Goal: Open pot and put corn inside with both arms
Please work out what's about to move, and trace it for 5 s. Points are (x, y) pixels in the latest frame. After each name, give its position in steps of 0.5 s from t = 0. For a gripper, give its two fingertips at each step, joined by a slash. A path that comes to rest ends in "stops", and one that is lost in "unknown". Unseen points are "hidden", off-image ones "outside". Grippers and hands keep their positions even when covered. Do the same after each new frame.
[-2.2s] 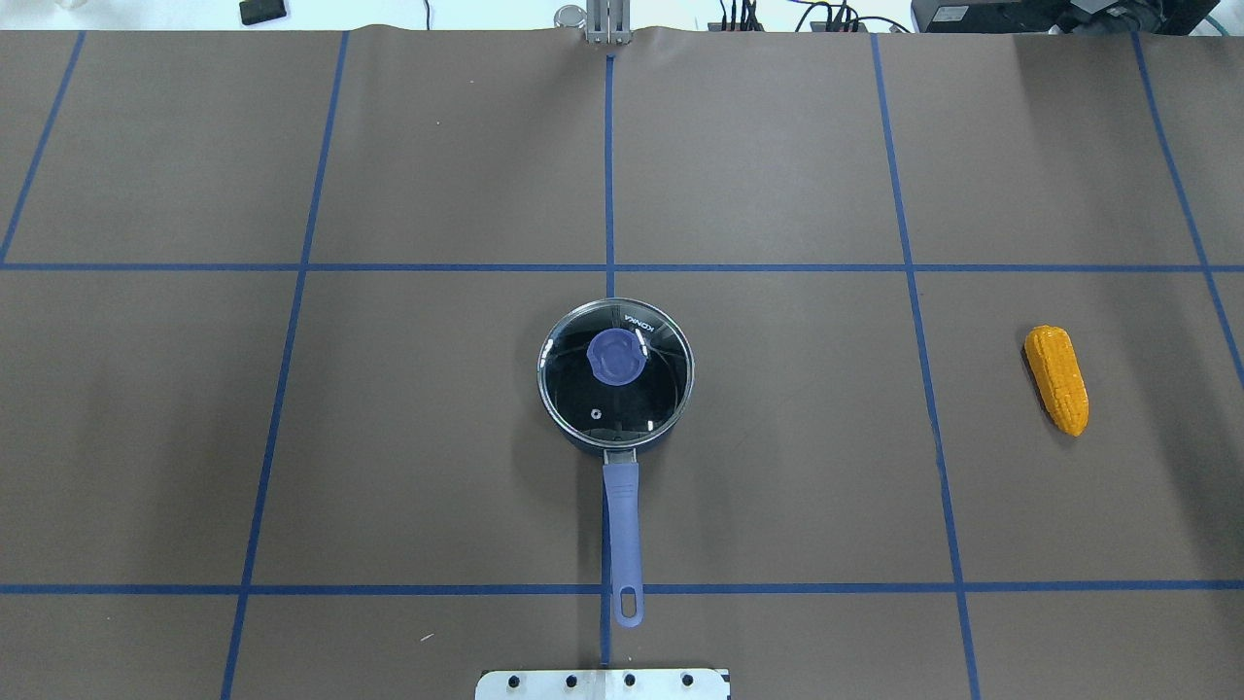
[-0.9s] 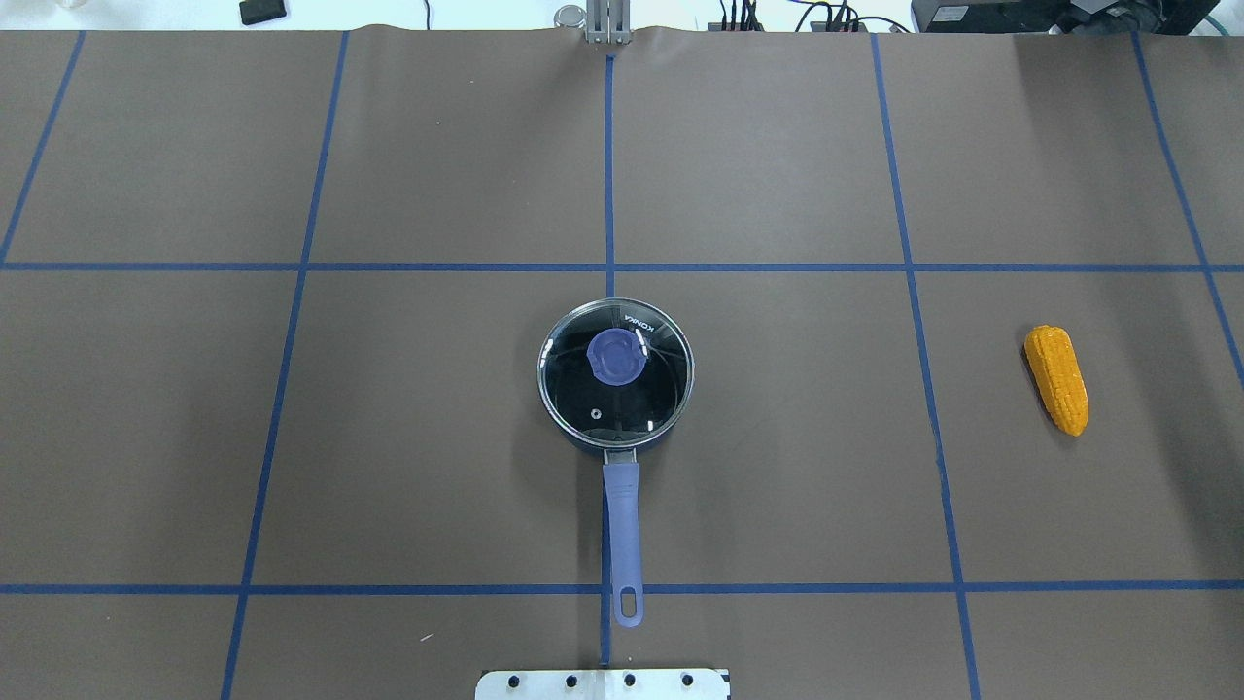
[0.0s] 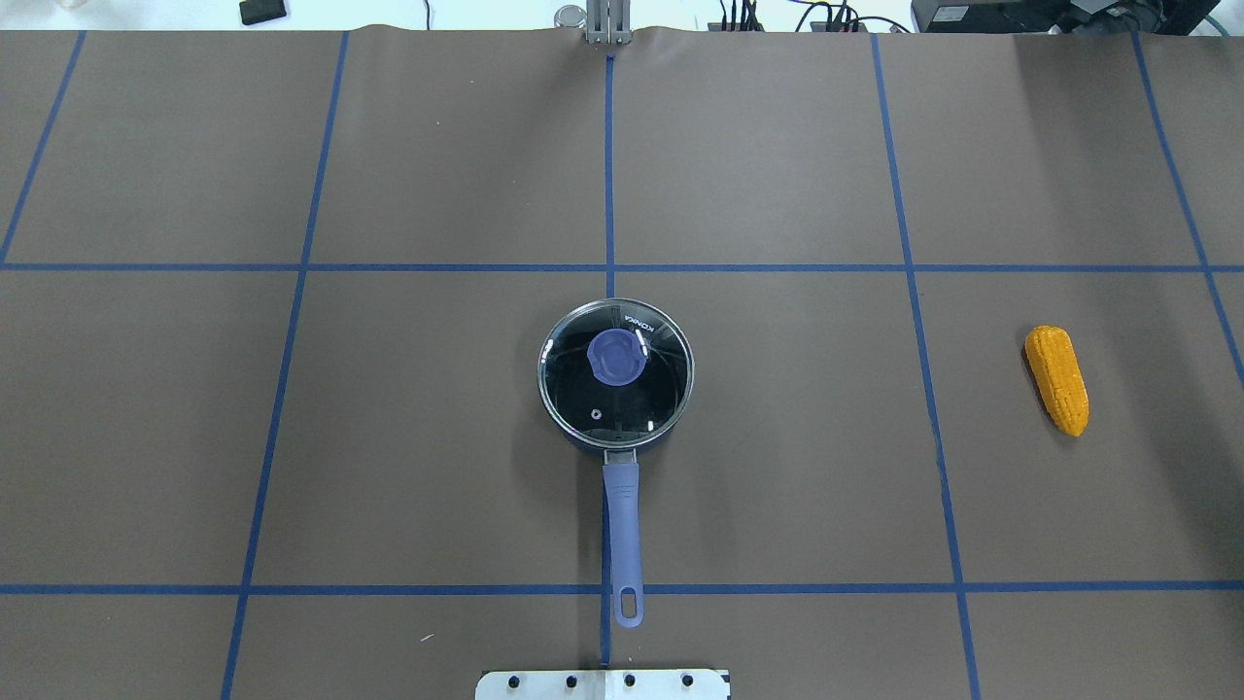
yellow corn cob: (1055, 379) (1055, 379) (1055, 379) (1055, 379) (1055, 379) (1055, 379) (1055, 379) (1043, 380) (1033, 380) (1030, 371) (1029, 345)
robot's left gripper: outside (159, 99)/(249, 88) (355, 214)/(447, 197) (463, 278)/(555, 257) (534, 321)/(624, 301) (560, 331)/(645, 312) (573, 342)/(654, 323) (573, 339)/(652, 322) (577, 338)/(655, 320) (578, 348)/(656, 331) (584, 361)/(658, 346)
robot's right gripper: outside (1194, 229)/outside (1129, 301)/(1195, 307) (1074, 352)/(1141, 351) (1042, 349)/(1108, 346) (1020, 362)/(1084, 356) (1012, 367)/(1076, 361) (1008, 367)/(1068, 362) (1011, 363)/(1042, 361) (1006, 358)/(1036, 356) (1006, 328)/(1037, 328)

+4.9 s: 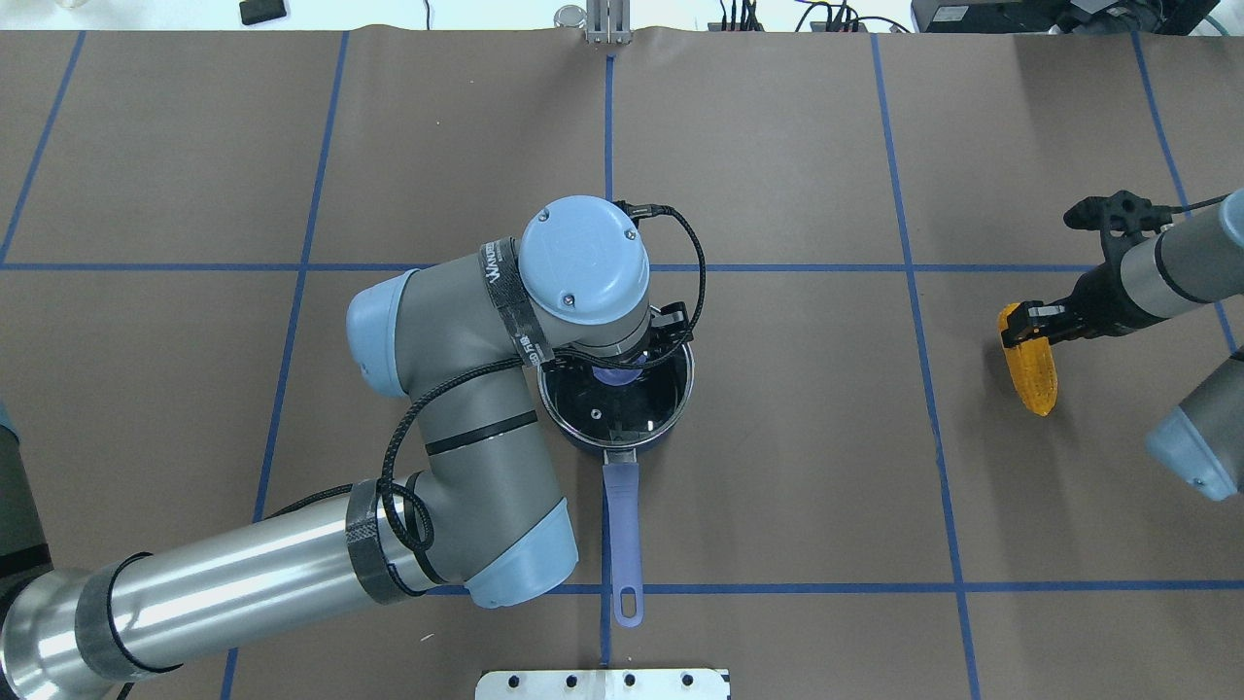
glass lid with blue knob: (616, 371) (618, 371) (615, 362) (514, 316) (369, 278) (278, 293) (202, 313) (166, 342) (141, 359) (128, 368) (125, 371)
yellow corn cob: (1028, 358) (1028, 320) (1011, 307) (928, 302) (827, 307) (754, 323) (673, 375) (651, 396) (645, 408) (633, 403) (630, 393)
robot's left gripper: (582, 358)/(658, 343) (591, 363)/(654, 350) (600, 349)/(653, 341) (484, 297)/(539, 294) (339, 258)/(392, 263) (246, 273)/(294, 282) (173, 293)/(216, 305) (136, 323)/(177, 335) (111, 341)/(152, 353) (97, 350)/(138, 362) (94, 353)/(135, 364)
robot's right gripper: (1005, 341)/(1035, 340) (1006, 300)/(1037, 302) (994, 285)/(1024, 288) (907, 276)/(938, 284) (805, 273)/(841, 284) (735, 282)/(773, 295) (661, 332)/(700, 346) (641, 356)/(680, 368) (635, 374)/(672, 384) (622, 368)/(659, 377) (619, 358)/(655, 367)

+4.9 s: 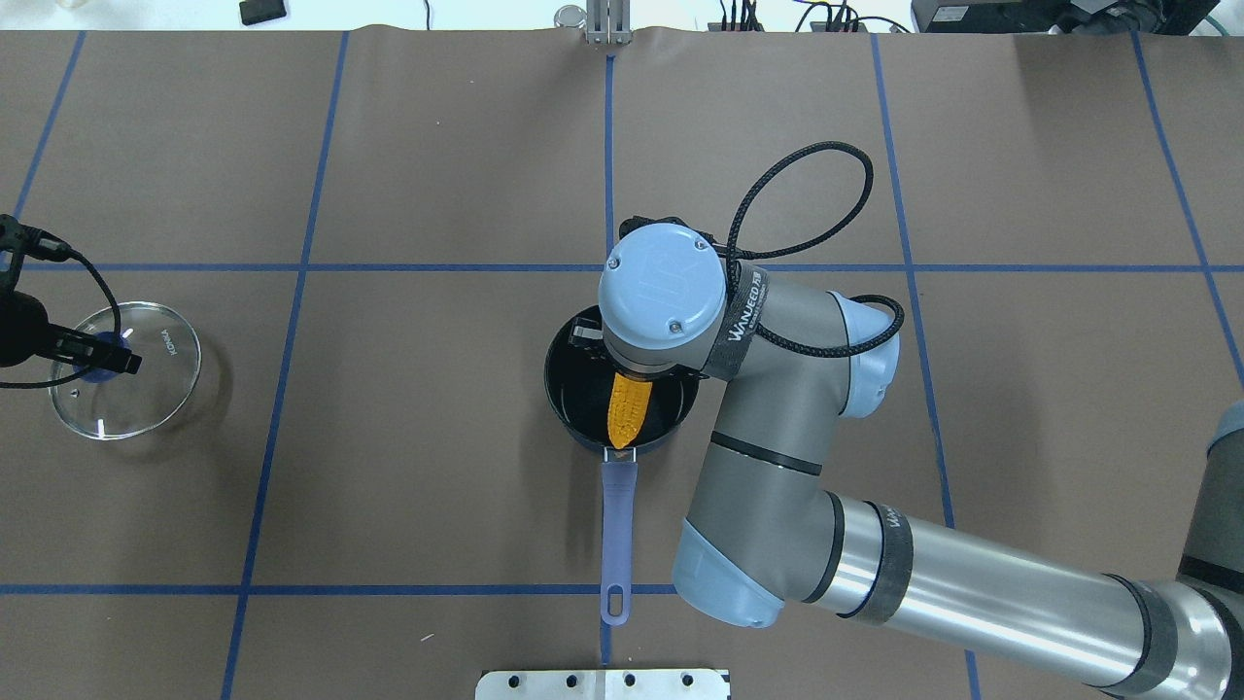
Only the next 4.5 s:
robot's left gripper: (94, 352)/(135, 364) (95, 353)/(136, 365) (92, 353)/(138, 366) (82, 349)/(144, 367) (75, 345)/(137, 363) outside/(34, 316) outside outside outside outside
robot's right gripper: (619, 360)/(655, 369) (619, 355)/(655, 364) (620, 355)/(656, 363) (615, 351)/(652, 359) (607, 315)/(685, 328) (731, 222)/(810, 222) (948, 161)/(1026, 147) (1157, 145)/(1233, 125) outside outside

